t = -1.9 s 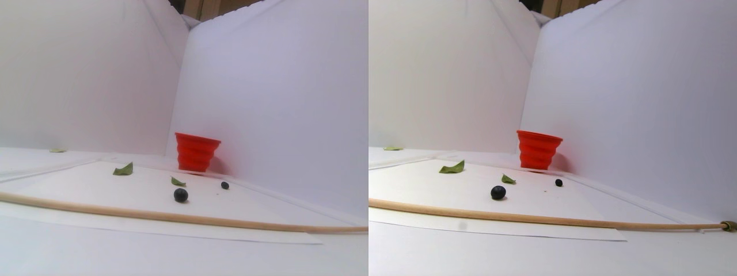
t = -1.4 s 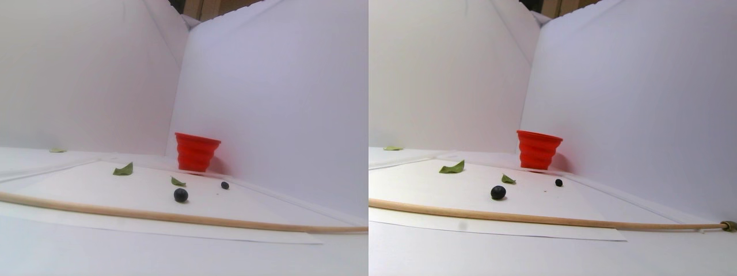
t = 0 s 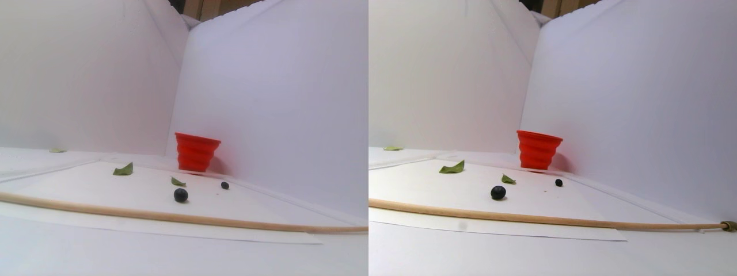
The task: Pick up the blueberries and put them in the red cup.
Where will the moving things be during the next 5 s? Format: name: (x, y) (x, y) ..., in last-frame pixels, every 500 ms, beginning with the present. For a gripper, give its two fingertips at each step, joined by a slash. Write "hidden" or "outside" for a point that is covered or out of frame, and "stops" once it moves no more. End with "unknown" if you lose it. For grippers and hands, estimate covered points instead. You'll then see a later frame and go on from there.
black gripper with pink fingertips: outside outside outside outside outside (222, 25)/(250, 18) (219, 39)/(247, 33) (214, 62)/(242, 58) (209, 85)/(237, 84) (201, 108)/(229, 108) (193, 130)/(221, 130)

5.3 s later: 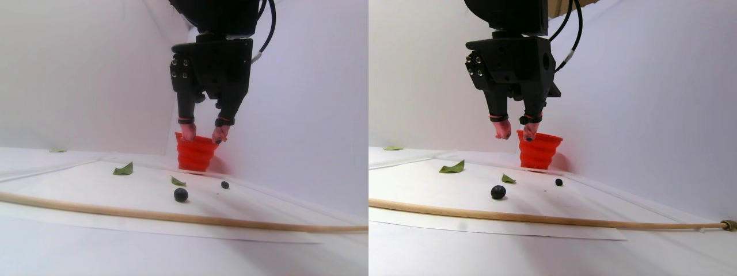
black gripper with pink fingertips: (189, 141)/(218, 143) (180, 155)/(212, 158) (177, 165)/(210, 170) (174, 174)/(205, 179) (169, 181)/(200, 187) (166, 187)/(197, 194) (165, 193)/(196, 199) (167, 195)/(196, 202) stops

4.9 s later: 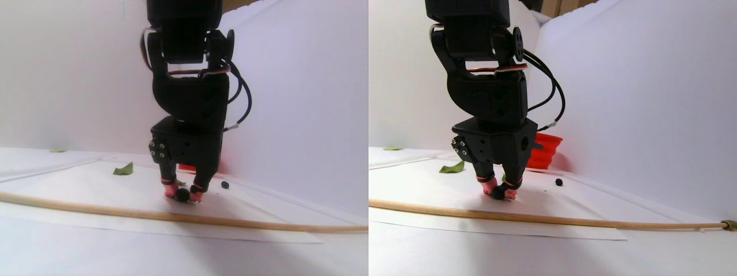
blueberry: (182, 195) (191, 185) (197, 164) (200, 153) (202, 142) (206, 131) (207, 123) stops
black gripper with pink fingertips: (170, 197)/(195, 201) (180, 187)/(203, 190) (185, 168)/(208, 168) (189, 157)/(211, 156) (193, 146)/(213, 144) (197, 135)/(215, 132) (199, 127)/(215, 124) stops

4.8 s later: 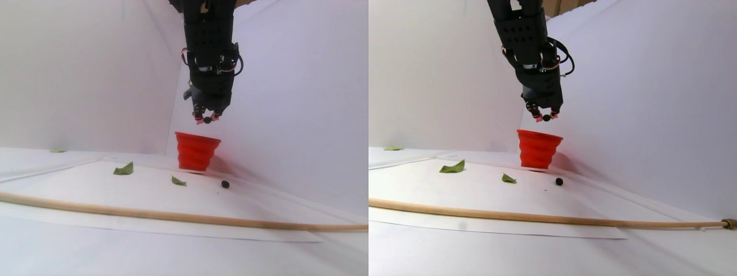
black gripper with pink fingertips: (199, 123)/(215, 120) (198, 121)/(215, 120) (197, 129)/(215, 128) (206, 120)/(223, 117) (215, 122)/(233, 120) (221, 127)/(240, 127) (224, 136)/(244, 138) (223, 151)/(245, 152) (223, 157)/(245, 160) (222, 164)/(245, 168) (219, 166)/(242, 171)

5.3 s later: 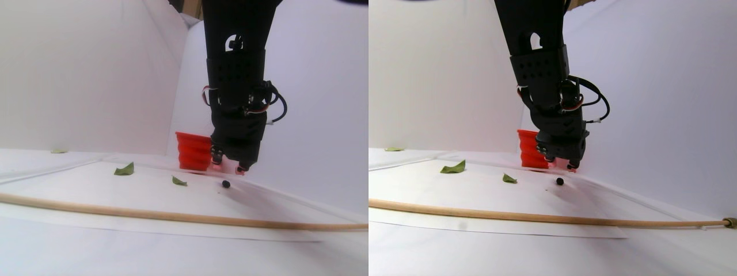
blueberry: (225, 185) (225, 185) (225, 185) (225, 185) (226, 185) (227, 185) (227, 186) (227, 183) (223, 169) (219, 155) (213, 138)
black gripper with pink fingertips: (218, 168)/(241, 172) (217, 175)/(240, 180) (217, 181)/(240, 186) (217, 184)/(240, 189) (218, 185)/(238, 188) (219, 185)/(237, 187) (219, 186)/(237, 187) (219, 185)/(236, 184) (214, 170)/(232, 170) (210, 156)/(228, 154) (205, 141)/(222, 139)

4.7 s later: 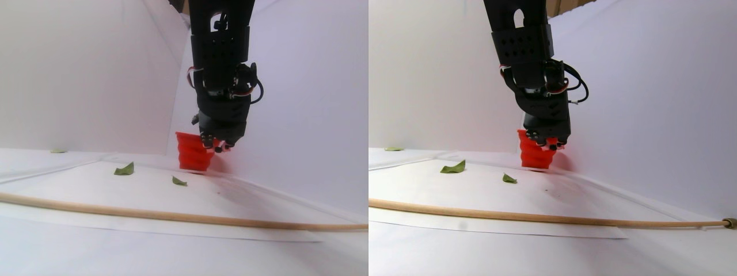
blueberry: (218, 150) (211, 131) (211, 128) hidden hidden hidden hidden hidden hidden hidden hidden
black gripper with pink fingertips: (210, 151)/(226, 148) (203, 135)/(219, 133) (203, 130)/(218, 129) (199, 125)/(215, 124) (196, 121)/(212, 120) (193, 123)/(210, 121) (191, 120)/(208, 118) (190, 116)/(206, 115) (188, 107)/(205, 107) (187, 95)/(204, 97) (186, 79)/(203, 83)

